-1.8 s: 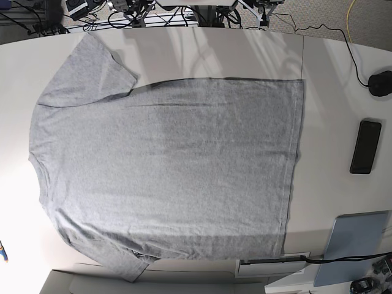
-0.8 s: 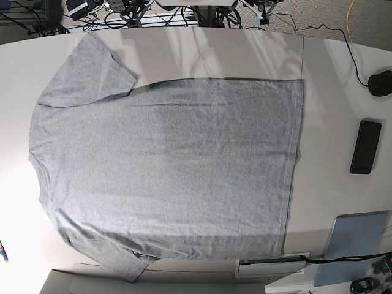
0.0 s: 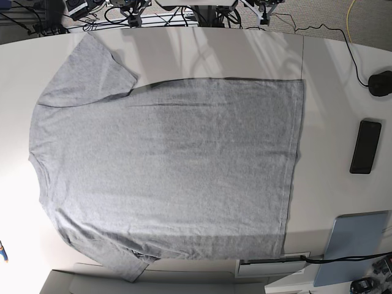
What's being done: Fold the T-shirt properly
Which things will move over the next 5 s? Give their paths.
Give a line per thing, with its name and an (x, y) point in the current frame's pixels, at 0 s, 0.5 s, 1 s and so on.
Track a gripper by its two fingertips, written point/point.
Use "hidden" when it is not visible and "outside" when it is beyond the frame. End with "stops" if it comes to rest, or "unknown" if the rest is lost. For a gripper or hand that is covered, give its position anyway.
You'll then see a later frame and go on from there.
robot's left gripper: (256, 3)/(248, 3) outside outside (296, 12)/(287, 9) (309, 50)/(300, 42) (301, 79)/(292, 65) (291, 100)/(283, 86) (296, 108)/(288, 95) (296, 104)/(289, 91) (299, 97)/(293, 82) (291, 112)/(285, 98)
robot's right gripper: outside/(139, 1) outside outside outside (86, 17)/(76, 25) (72, 38)/(56, 51) (64, 55)/(48, 67) (57, 71)/(43, 85) (57, 73)/(43, 87) (57, 72)/(43, 87) (57, 70)/(43, 84)

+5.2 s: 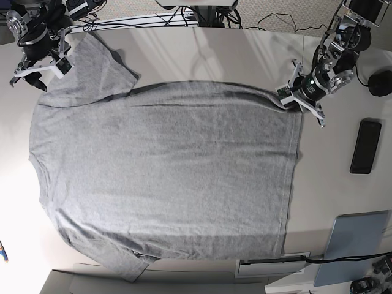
grey T-shirt: (159, 167) (159, 167) (159, 167) (159, 167) (159, 162) (167, 139) (170, 140) (173, 156) stops
robot's left gripper: (287, 104)/(285, 100) (284, 100)/(284, 98) (280, 101)/(279, 99) (280, 101)/(279, 99) (291, 95)/(290, 93) (302, 51)/(302, 49) (312, 63)/(311, 61) (298, 88)/(296, 87) (298, 102)/(296, 101) (302, 122)/(300, 121) (302, 128)/(297, 123)
robot's right gripper: (57, 70)/(43, 84) (44, 63)/(34, 79) (61, 66)/(55, 83) (65, 74)/(62, 82) (62, 67)/(62, 68) (48, 42)/(48, 43) (36, 69)/(36, 70) (35, 111)/(34, 112) (51, 127)/(51, 128) (51, 135)/(51, 136) (51, 137)/(48, 141)

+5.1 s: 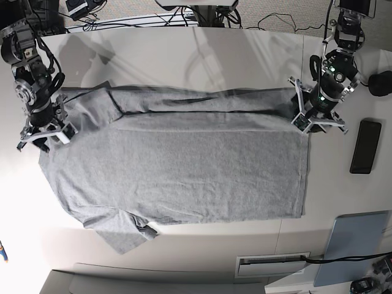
grey T-shirt: (171, 159) (171, 151) (171, 144) (171, 136) (169, 126) (168, 115) (174, 113) stops
robot's left gripper: (308, 133)/(296, 122) (286, 119)/(286, 119) (286, 106)/(285, 106) (289, 68)/(288, 67) (286, 50)/(286, 50) (290, 47)/(290, 47) (296, 48)/(295, 47) (308, 92)/(292, 85) (315, 132)/(300, 129) (315, 163)/(302, 164) (317, 176)/(304, 177)
robot's right gripper: (54, 137)/(44, 148) (44, 126)/(44, 126) (49, 96)/(48, 97) (47, 69)/(47, 69) (42, 49)/(42, 49) (44, 61)/(44, 61) (17, 95)/(16, 95) (18, 129)/(10, 131) (47, 148)/(31, 154) (51, 148)/(36, 152) (51, 146)/(36, 150)

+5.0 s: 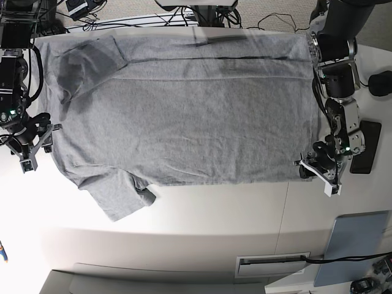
robot's left gripper: (317, 176)/(304, 177) (313, 175)/(299, 176) (311, 175)/(298, 175) (317, 178)/(304, 178) (316, 177)/(303, 177) (302, 175)/(301, 175) (300, 174)/(298, 174) stops
robot's right gripper: (51, 146)/(36, 150) (63, 145)/(48, 148) (70, 146)/(55, 150) (69, 146)/(55, 149) (69, 145)/(55, 148) (69, 145)/(54, 148) (68, 170)/(53, 173) (94, 182)/(80, 185) (95, 183)/(82, 187) (92, 187)/(78, 190) (91, 180)/(78, 183)

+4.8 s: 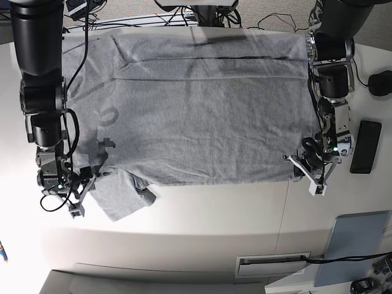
grey T-shirt: (175, 113) (175, 113) (175, 115) (174, 119) (174, 118) (171, 107) (170, 102) (170, 99) (168, 94) (167, 91) (167, 89)
robot's left gripper: (299, 173)/(298, 173) (299, 173)/(298, 173) (299, 173)/(298, 173) (300, 180)/(299, 180) (296, 187)/(295, 187) (292, 160)/(291, 160) (287, 146)/(286, 146) (297, 143)/(295, 143) (300, 127)/(299, 126) (298, 117)/(297, 116) (303, 115)/(301, 114)
robot's right gripper: (91, 181)/(77, 185) (92, 177)/(78, 180) (91, 175)/(81, 177) (79, 178)/(78, 178) (61, 182)/(60, 182) (55, 160)/(54, 160) (56, 128)/(55, 128) (52, 139)/(51, 139) (52, 113)/(51, 113) (52, 93)/(51, 94) (51, 90)/(50, 90)

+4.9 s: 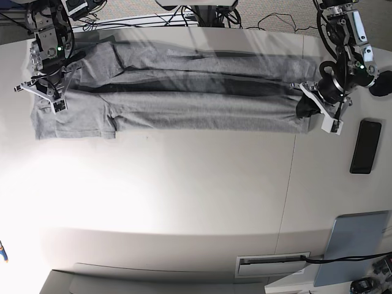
grey T-shirt: (167, 89) (167, 89) (167, 89) (167, 89) (167, 89) (167, 89) (167, 89) (181, 91) (171, 90) (162, 90) (156, 89)
robot's left gripper: (303, 116)/(302, 116) (305, 115)/(300, 114) (312, 115)/(294, 112) (319, 115)/(300, 113) (319, 114)/(301, 112) (322, 111)/(304, 111) (310, 104)/(294, 104) (315, 107)/(312, 107) (294, 106)/(291, 105) (231, 104)/(227, 102) (210, 114)/(206, 113)
robot's right gripper: (51, 90)/(50, 91) (54, 88)/(53, 89) (55, 90)/(42, 94) (67, 98)/(54, 102) (99, 90)/(86, 95) stops

